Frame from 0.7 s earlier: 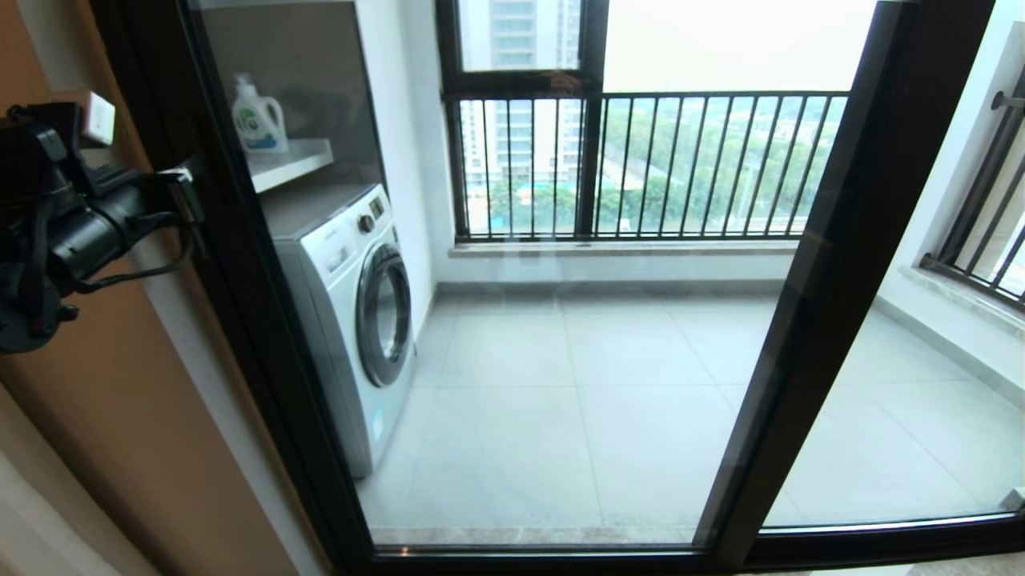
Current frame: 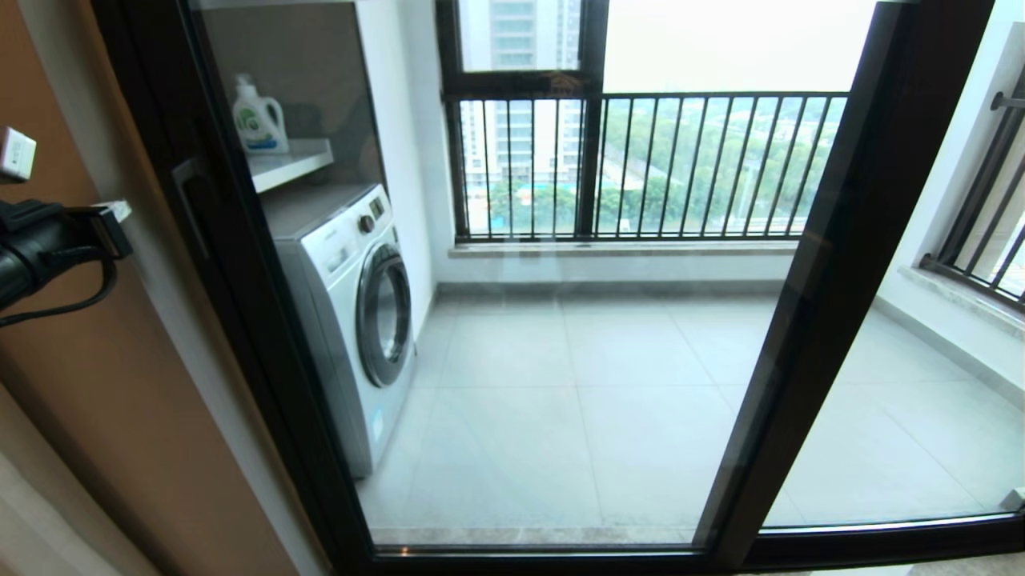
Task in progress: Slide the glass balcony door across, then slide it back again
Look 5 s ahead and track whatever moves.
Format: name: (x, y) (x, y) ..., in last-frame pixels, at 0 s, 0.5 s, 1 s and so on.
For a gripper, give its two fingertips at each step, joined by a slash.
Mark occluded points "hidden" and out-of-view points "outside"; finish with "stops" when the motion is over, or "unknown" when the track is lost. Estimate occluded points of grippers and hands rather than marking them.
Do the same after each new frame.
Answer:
black door lever handle: (191, 211) (194, 210) (198, 208) (203, 205) (217, 184) (216, 170) stops
robot's left gripper: (130, 191)/(133, 191) (160, 204)/(163, 204) (190, 211)/(193, 211) (234, 219)/(236, 219) (259, 195)/(262, 195) (244, 162)/(246, 162) (250, 227)/(253, 227) (177, 221)/(180, 220) outside outside outside

